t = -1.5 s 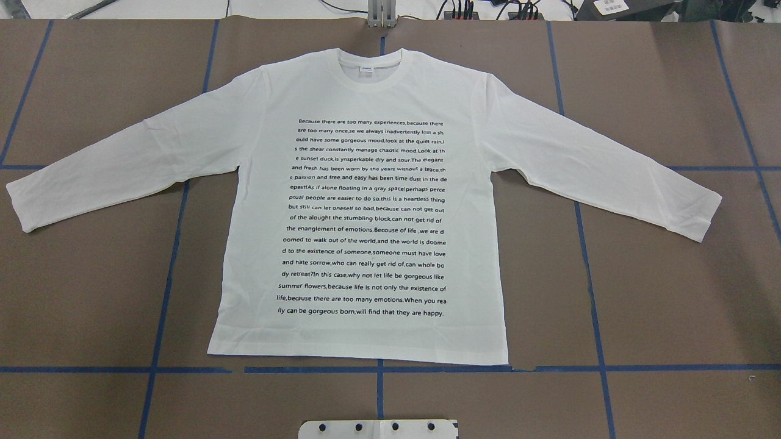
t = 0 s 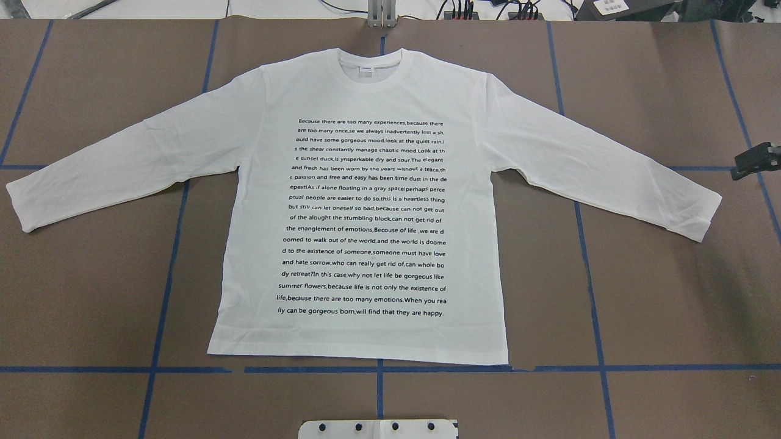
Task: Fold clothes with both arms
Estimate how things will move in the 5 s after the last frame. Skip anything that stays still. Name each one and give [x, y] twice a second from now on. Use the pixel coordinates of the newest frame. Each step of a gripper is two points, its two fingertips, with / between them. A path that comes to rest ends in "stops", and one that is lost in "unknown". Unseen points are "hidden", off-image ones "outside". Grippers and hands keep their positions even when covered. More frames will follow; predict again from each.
white printed long-sleeve shirt: [362, 201] [362, 201] [362, 201] [362, 201] [362, 201] [361, 201] [354, 201] [347, 202] [337, 202] stops
robot's right gripper: [721, 178]/[768, 180] [685, 195]/[728, 203] [682, 213]/[719, 221] [682, 220]/[711, 227] [699, 229]/[707, 231] [689, 213]/[690, 213] [599, 143]/[599, 143] [479, 105]/[479, 105] [357, 109]/[357, 109] [287, 127]/[287, 127] [270, 158]/[270, 158]

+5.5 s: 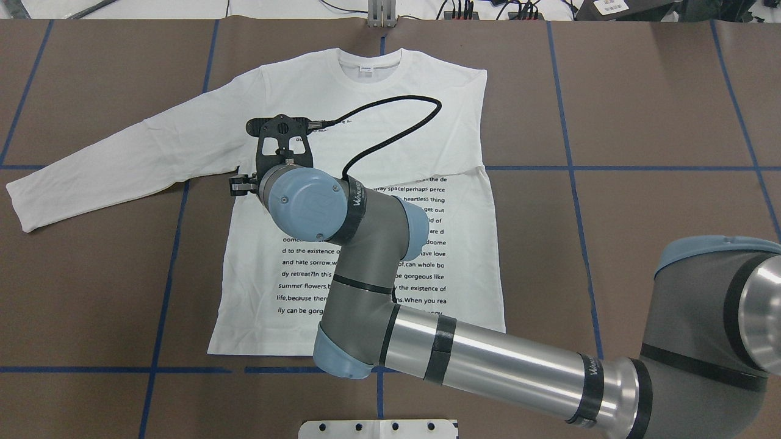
robot's left gripper: outside outside outside outside outside/[13, 189] [4, 208]/[36, 218] [14, 217]/[42, 227] [16, 218]/[43, 227] [18, 218]/[43, 227] [20, 219]/[44, 227] [25, 220]/[43, 227]
robot's right gripper: [257, 178]/[277, 176] [282, 161]/[332, 159] [428, 109]/[475, 109] [593, 103]/[637, 95] [661, 118]/[704, 110] [667, 122]/[710, 114] [668, 123]/[711, 115] [671, 126]/[714, 118] stops

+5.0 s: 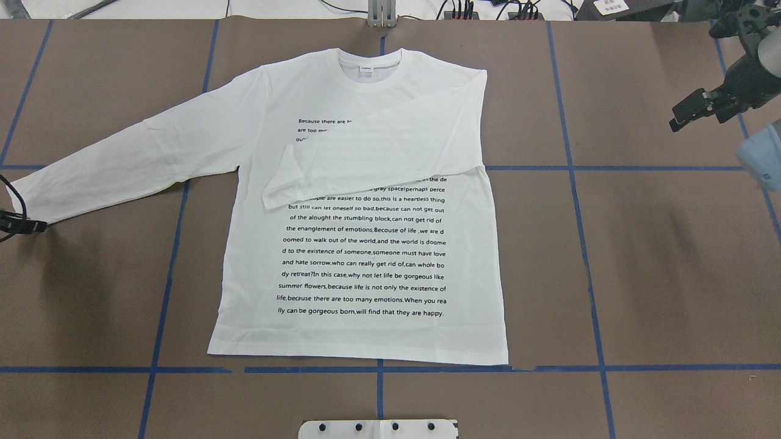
white printed long-sleeve shirt: [333, 204] [333, 204] [335, 204] [341, 204] [348, 205] [356, 207] [361, 210] stops
robot's left gripper: [25, 220]/[43, 227] [30, 222]/[41, 226] [43, 216]/[44, 217] [80, 187]/[81, 188] [161, 136]/[162, 137] [279, 132]/[280, 132] [351, 124]/[352, 123] [388, 148]/[389, 147] [422, 183]/[423, 183] [424, 204]/[439, 201] [398, 208]/[440, 203]

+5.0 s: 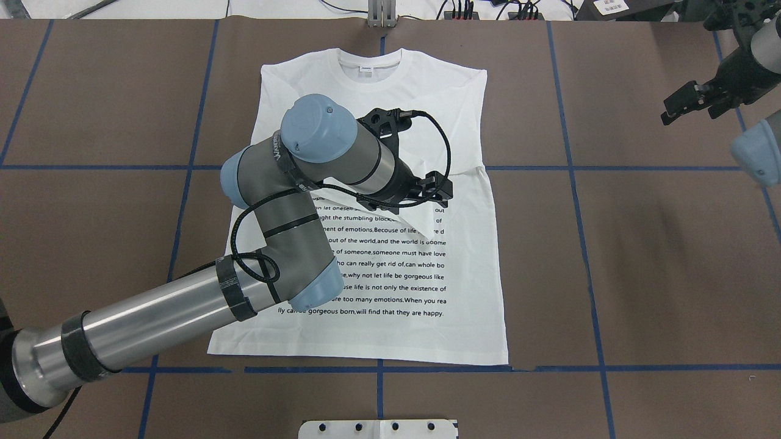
robot's left gripper: [399, 208]/[441, 203] [327, 189]/[372, 192] [246, 156]/[288, 169] [186, 134]/[224, 154] [175, 130]/[213, 151] stops
robot's right gripper: [661, 120]/[705, 115] [582, 120]/[627, 119] [484, 147]/[530, 150] [422, 167]/[467, 168] [389, 176]/[433, 176] [381, 189]/[423, 188] [386, 195]/[427, 193] [398, 198]/[439, 194] [446, 201]/[486, 188] [496, 199]/[539, 181] [420, 179]/[464, 173]

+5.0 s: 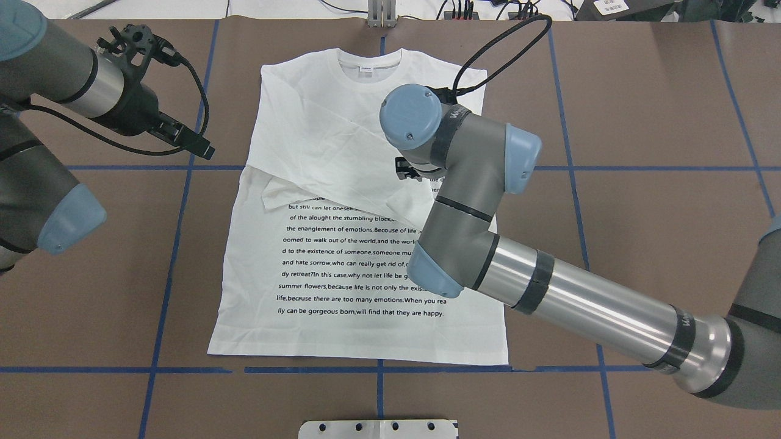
robot's left gripper: [172, 133]/[210, 154] [171, 133]/[209, 154] [171, 134]/[209, 154] [170, 133]/[209, 154] [170, 133]/[209, 154] [171, 134]/[209, 154] [171, 134]/[209, 154] [171, 135]/[210, 155] [172, 136]/[211, 156] [168, 184]/[209, 199] [180, 259]/[226, 268]
robot's right gripper: [422, 179]/[466, 173] [384, 198]/[419, 195] [384, 202]/[412, 199] [385, 204]/[410, 202] [397, 204]/[399, 204] [417, 198]/[417, 198] [460, 204]/[461, 204] [469, 208]/[474, 207] [459, 199]/[491, 195] [478, 237]/[529, 238] [475, 279]/[525, 283]

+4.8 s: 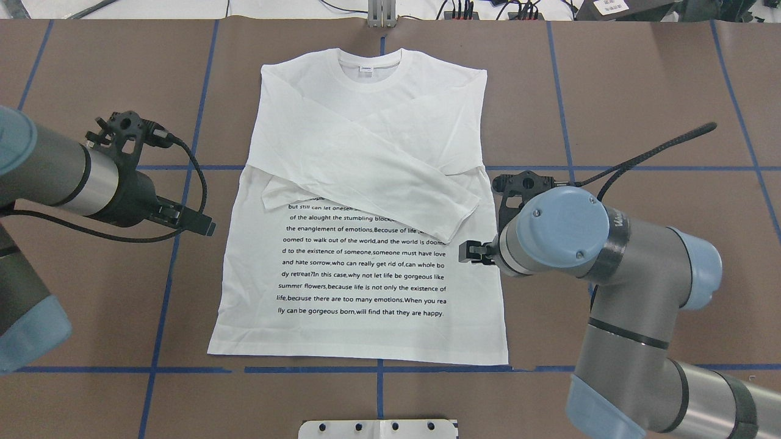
robot's left gripper: [174, 237]/[219, 249] [194, 308]/[243, 311] [201, 326]/[249, 327] [206, 334]/[251, 334] [213, 338]/[249, 339] [216, 339]/[244, 339] [218, 339]/[241, 340] [233, 340]/[234, 340] [238, 340]/[239, 340] [240, 341]/[241, 341] [244, 345]/[245, 345]
robot's right gripper: [475, 272]/[525, 275] [475, 284]/[525, 288] [474, 286]/[525, 290] [474, 286]/[525, 290] [474, 287]/[524, 291] [473, 289]/[524, 292] [473, 290]/[523, 293] [473, 291]/[524, 295] [474, 309]/[524, 313] [472, 333]/[517, 336] [485, 342]/[521, 344]

